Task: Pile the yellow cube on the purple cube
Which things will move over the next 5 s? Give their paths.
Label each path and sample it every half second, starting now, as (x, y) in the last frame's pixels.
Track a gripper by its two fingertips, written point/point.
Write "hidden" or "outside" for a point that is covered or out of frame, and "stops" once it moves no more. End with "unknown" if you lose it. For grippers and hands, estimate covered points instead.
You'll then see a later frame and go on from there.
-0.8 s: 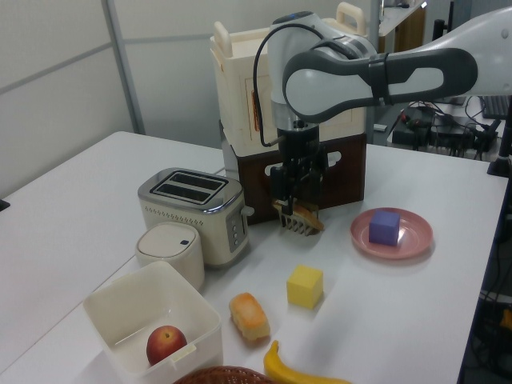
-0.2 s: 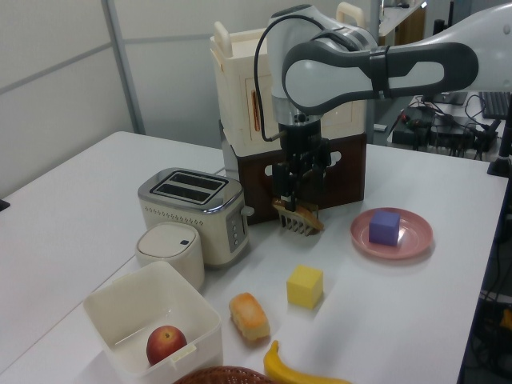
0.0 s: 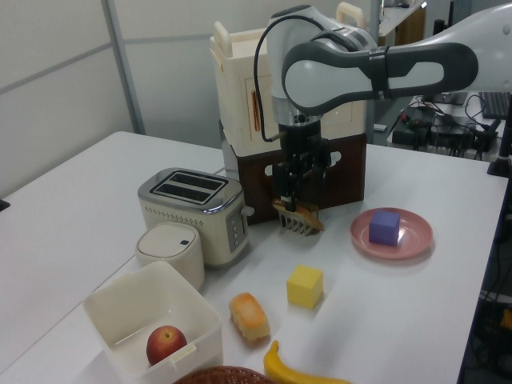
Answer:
yellow cube: (305, 286) (305, 286) (305, 286) (305, 286) (304, 285) (309, 249) (338, 210) (369, 195) (384, 199) (387, 206) (386, 209)
gripper: (318, 191)/(292, 210) (324, 199)/(300, 220) (326, 236)/(306, 260) (319, 267)/(302, 294) (310, 279)/(295, 302) (309, 249)/(297, 265) (341, 203)/(328, 216) (375, 189)/(365, 200) (389, 198)/(380, 208) (392, 197)/(379, 211) (388, 186)/(373, 200)

